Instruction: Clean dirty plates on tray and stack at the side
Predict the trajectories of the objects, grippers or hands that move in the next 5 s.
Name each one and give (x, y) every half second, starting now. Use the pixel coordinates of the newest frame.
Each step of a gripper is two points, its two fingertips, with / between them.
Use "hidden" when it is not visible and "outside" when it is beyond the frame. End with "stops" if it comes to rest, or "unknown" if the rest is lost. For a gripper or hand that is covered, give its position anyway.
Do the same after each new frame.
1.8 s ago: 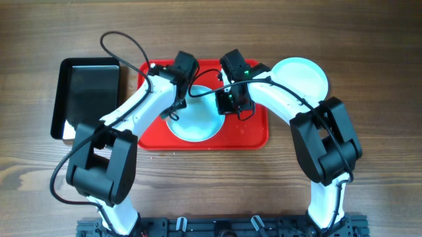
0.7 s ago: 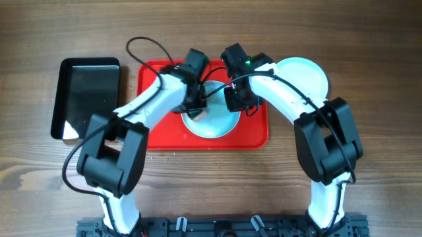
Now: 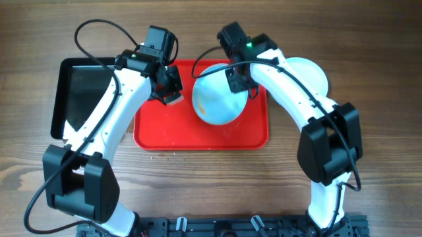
light blue plate: (220, 94) (226, 73) (236, 82) (228, 99) (224, 102) (224, 103) (225, 105) (234, 87) (251, 58) (245, 65) (287, 66)
green and pink sponge: (171, 95) (170, 100) (166, 103) (204, 103) (208, 108) (206, 111) (205, 111) (190, 111) (169, 112) stops
robot's left gripper: (168, 88)/(168, 88) (167, 91)/(168, 91) (160, 98)/(160, 98) (204, 98)/(204, 98) (206, 111)/(206, 111) (195, 79)/(195, 79) (205, 94)/(205, 94) (171, 108)/(171, 108) (165, 107)/(165, 106) stops
robot's right gripper: (247, 83)/(247, 82) (239, 56)/(240, 56) (242, 55)/(242, 55) (252, 93)/(252, 93) (253, 99)/(253, 99) (252, 102)/(252, 102) (252, 101)/(252, 101) (276, 65)/(276, 65) (262, 40)/(262, 40) (249, 50)/(249, 50) (322, 49)/(322, 49)

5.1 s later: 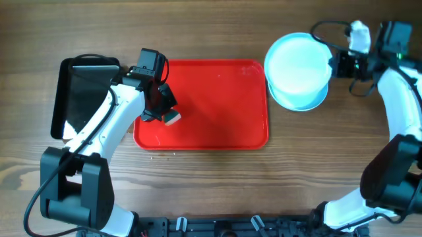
light blue plate: (298, 65) (298, 75) (298, 83) (317, 90) (326, 93) stops
light blue plate: (298, 84) (298, 84) (298, 84) (317, 90) (326, 93) stops
green and pink sponge: (169, 113) (169, 113) (169, 113) (171, 111) (166, 115) (113, 107) (84, 101) stops
robot's left gripper: (165, 109)/(165, 109) (165, 108)/(165, 108) (165, 109)/(165, 109) (165, 109)/(165, 109) (177, 100)/(177, 100) (84, 75)/(84, 75) (82, 95)/(87, 92) (77, 113)/(106, 94) stops
robot's right gripper: (330, 60)/(331, 60) (328, 79)/(334, 81) (298, 88)/(298, 88) (342, 98)/(342, 98) (297, 63)/(301, 64) (271, 79)/(277, 81) (272, 82)/(276, 84) (270, 137)/(298, 139) (273, 124)/(302, 123) (294, 121)/(325, 115) (305, 120)/(341, 119)

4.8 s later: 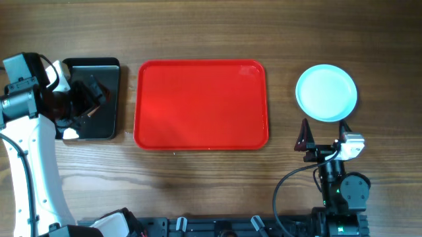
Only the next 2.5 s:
robot's left gripper: (78, 113)/(106, 94) (78, 113)/(106, 94) (109, 133)/(140, 123) (117, 124)/(149, 125) (107, 129)/(138, 125) (106, 129)/(138, 125)

